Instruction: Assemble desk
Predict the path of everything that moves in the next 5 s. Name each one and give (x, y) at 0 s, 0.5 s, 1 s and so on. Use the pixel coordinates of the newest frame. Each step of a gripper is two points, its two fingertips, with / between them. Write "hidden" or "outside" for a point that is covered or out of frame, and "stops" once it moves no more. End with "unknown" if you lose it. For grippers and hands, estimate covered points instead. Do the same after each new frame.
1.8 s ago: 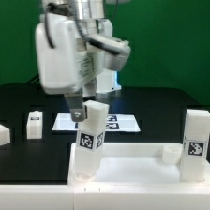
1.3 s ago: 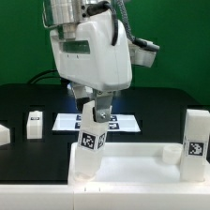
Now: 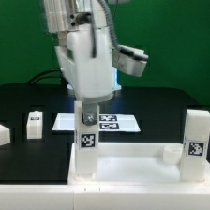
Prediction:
gripper: (86, 117)/(90, 122) (95, 120)/(92, 126) (95, 117)/(107, 128) (78, 120)/(116, 126) (76, 122)/(109, 124) (79, 123)/(94, 127) (89, 123)/(89, 129) (84, 120)/(97, 131) (77, 121)/(107, 129) (70, 123)/(106, 126) (79, 123)/(95, 126)

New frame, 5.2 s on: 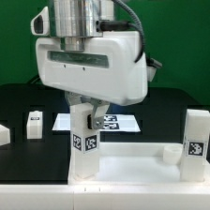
gripper: (82, 123)/(92, 127) (92, 125)/(89, 131) (78, 124)/(100, 134) (68, 124)/(108, 130) (72, 125)/(101, 128) (79, 125)/(93, 129) (88, 125)/(88, 131) (79, 122)/(102, 132) (72, 123)/(110, 130) (67, 125)/(108, 127) (78, 125)/(96, 128)

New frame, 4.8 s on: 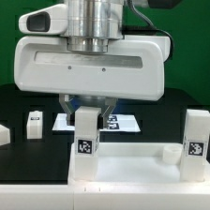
gripper: (77, 125)/(98, 127) (78, 125)/(90, 129) (81, 124)/(84, 129) (96, 126)/(84, 130) (92, 124)/(93, 134) (78, 123)/(100, 132) (67, 124)/(97, 130) (76, 125)/(85, 129) (85, 124)/(80, 130) (85, 124)/(78, 130) (85, 101)/(75, 108)

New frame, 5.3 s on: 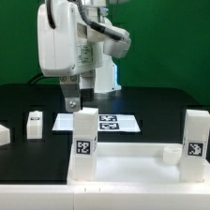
white desk leg: (85, 145) (85, 145) (85, 145) (85, 145) (85, 145) (85, 144) (86, 143) (93, 143) (111, 144) (135, 139) (151, 128)
white desk leg: (195, 147) (195, 147) (195, 147) (195, 147) (195, 146) (194, 145) (193, 144) (186, 135) (176, 124) (172, 120) hidden
white desk top: (138, 169) (138, 169) (138, 169) (138, 169) (138, 169) (138, 168) (138, 166) (129, 161) (119, 155) (116, 151) (116, 144)
gripper: (86, 102)/(76, 109) (109, 92)/(108, 98) (122, 92)/(128, 100) (136, 121)/(142, 134) (129, 127)/(134, 141) (126, 143)/(130, 159) (126, 148)/(129, 155) (122, 147)/(122, 148) (97, 140)/(98, 141) (79, 140)/(81, 140) (88, 141)/(90, 141)

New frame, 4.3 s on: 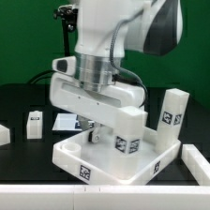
white desk leg: (128, 143) (145, 133) (161, 122) (171, 113) (160, 111) (162, 118) (169, 120) (169, 121) (169, 123) (169, 124) (173, 124)
white desk leg: (172, 120) hidden hidden hidden (79, 93) (76, 99) (83, 104) (83, 110) (83, 116) (82, 123) (84, 123)
white desk top: (116, 154) (116, 147) (115, 140) (113, 135) (109, 137) (121, 148) (126, 154) (128, 158) (130, 161) (132, 164) (138, 165)
gripper: (88, 139)/(90, 140) (77, 140)/(80, 141) (91, 141)/(94, 141) (101, 138)/(102, 138) (103, 141)/(104, 140) (121, 156)/(121, 156) (125, 162)/(125, 161) (143, 176)/(143, 175) (139, 180)/(139, 179) (134, 179)/(133, 178) (138, 178)/(137, 177)

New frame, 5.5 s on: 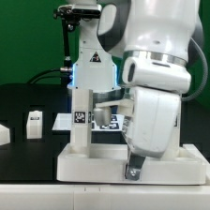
white desk leg: (169, 123) (168, 124) (174, 122) (175, 125) (175, 128) stops
white desk leg: (81, 122) (81, 123) (86, 122) (86, 124) (86, 127) stops
white desk top: (131, 164) (131, 164) (137, 164) (137, 166) (137, 168) stops
gripper: (139, 180)/(138, 179) (133, 179)/(133, 178) (138, 180)/(137, 179) (141, 183)/(140, 182) (142, 187)/(137, 179) (121, 144)/(126, 140) (82, 119)/(107, 120) (34, 100)/(75, 104) outside/(41, 92) outside/(30, 92) (6, 113)/(42, 109)

